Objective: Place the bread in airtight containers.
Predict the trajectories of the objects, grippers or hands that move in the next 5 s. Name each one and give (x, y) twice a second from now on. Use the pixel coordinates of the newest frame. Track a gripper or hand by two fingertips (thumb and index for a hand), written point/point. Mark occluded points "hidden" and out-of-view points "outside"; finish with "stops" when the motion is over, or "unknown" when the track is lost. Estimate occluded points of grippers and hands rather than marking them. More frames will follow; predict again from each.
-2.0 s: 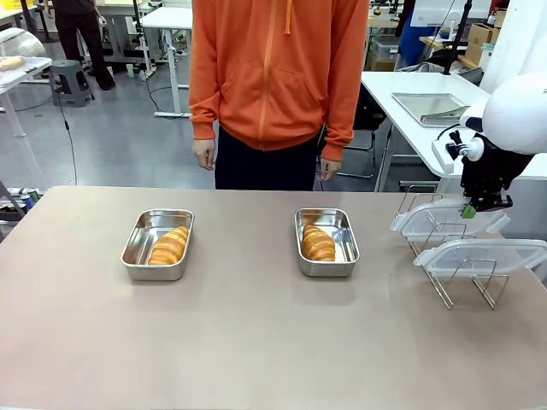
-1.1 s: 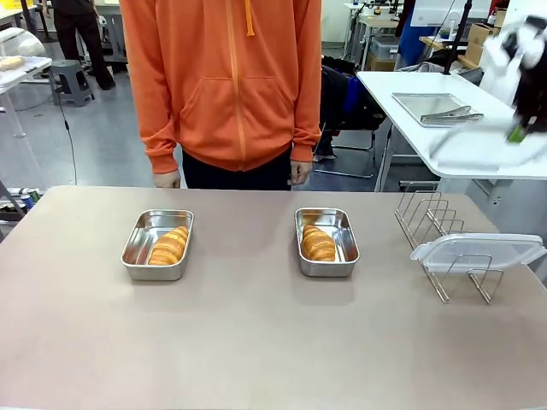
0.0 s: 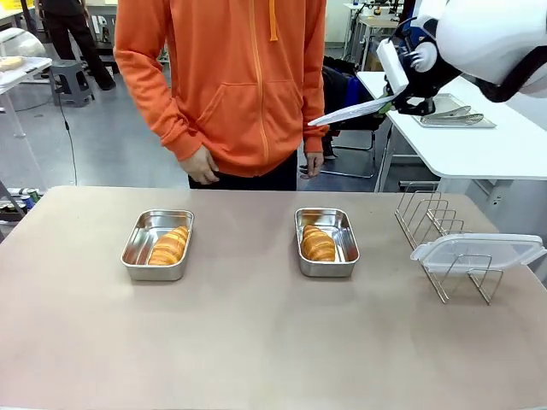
clear plastic lid: (352, 111) (350, 113) (351, 112) (350, 113) (348, 114) (282, 130) (196, 178) (163, 219) (158, 236) stops
human hand on the left: (217, 170)/(217, 180) (313, 99)/(320, 138) (334, 114)/(338, 124) (329, 115)/(333, 125) (323, 116)/(328, 126) (263, 129)/(259, 145) (177, 167)/(166, 176) (140, 205)/(126, 211) (135, 225)/(115, 236) (135, 228)/(126, 237) (149, 234)/(137, 257)
human hand on the right: (309, 173)/(308, 179) (392, 110)/(387, 126) (377, 99)/(369, 117) (372, 101)/(363, 118) (367, 103)/(356, 119) (303, 124)/(300, 139) (225, 170)/(232, 185) (196, 209)/(208, 223) (189, 225)/(203, 240) (188, 228)/(193, 242) (158, 220)/(163, 224)
robot's right gripper: (377, 106)/(379, 112) (374, 108)/(376, 114) (374, 108)/(377, 114) (375, 108)/(377, 114) (371, 93)/(385, 125) (398, 62)/(405, 100) (494, 117)/(509, 136) (527, 139)/(541, 156) (523, 144)/(539, 161) (524, 144)/(539, 161) outside

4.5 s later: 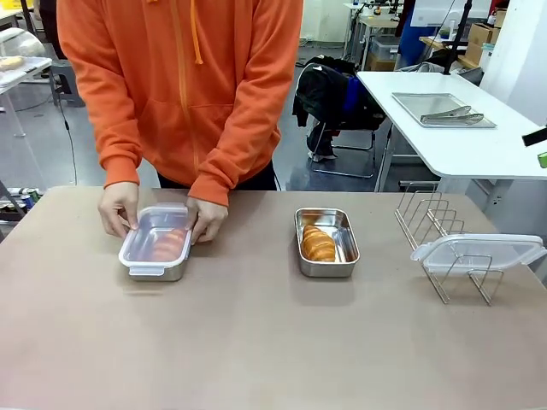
clear plastic lid: (479, 253) (479, 253) (479, 253) (479, 253) (478, 252) (478, 252) (477, 248) (482, 247) (518, 185) (454, 142) (386, 123)
human hand on the left: (135, 228)/(126, 237) (149, 234)/(137, 257) (156, 243)/(149, 271) (157, 236)/(151, 265) (154, 210)/(152, 228) (152, 184)/(154, 192) (173, 187)/(168, 193) (156, 188)/(152, 196) (191, 185)/(188, 192) (211, 185)/(207, 193) (218, 186)/(213, 194)
human hand on the right: (188, 228)/(193, 242) (158, 220)/(163, 224) (158, 217)/(167, 224) (168, 211)/(176, 220) (219, 196)/(225, 203) (269, 181)/(273, 186) (275, 163)/(275, 170) (285, 179)/(285, 185) (297, 173)/(297, 179) (311, 175)/(309, 180) (317, 177)/(314, 182)
robot's right gripper: (524, 144)/(539, 161) outside (505, 188)/(528, 231) (483, 202)/(502, 243) (477, 211)/(493, 249) (479, 235)/(483, 245) (482, 238)/(485, 245) (491, 239)/(493, 243) (545, 168)/outside (509, 111)/(511, 116) (403, 113)/(405, 118)

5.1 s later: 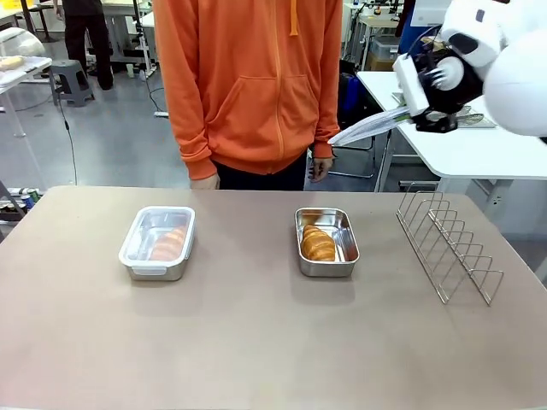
clear plastic lid: (371, 126) (364, 126) (362, 130) (362, 129) (362, 131) (361, 144) (344, 188) (327, 231) stops
human hand on the left: (215, 187)/(211, 194) (206, 186)/(202, 193) (235, 173)/(232, 180) (354, 110)/(364, 139) (347, 128)/(357, 138) (337, 145)/(344, 154) (319, 185)/(315, 196) (300, 225)/(285, 238) (298, 228)/(286, 242) (302, 229)/(291, 245) (303, 230)/(291, 252)
human hand on the right: (315, 177)/(313, 182) (308, 175)/(306, 181) (336, 155)/(331, 165) (395, 108)/(389, 125) (393, 111)/(386, 129) (381, 128)/(375, 147) (366, 177)/(371, 192) (351, 225)/(368, 237) (352, 227)/(368, 238) (350, 228)/(359, 239) (350, 227)/(362, 242)
robot's right gripper: (392, 117)/(394, 122) (383, 119)/(385, 124) (383, 121)/(384, 126) (383, 121)/(384, 126) (382, 113)/(389, 134) (400, 99)/(406, 126) (487, 104)/(505, 129) outside stops

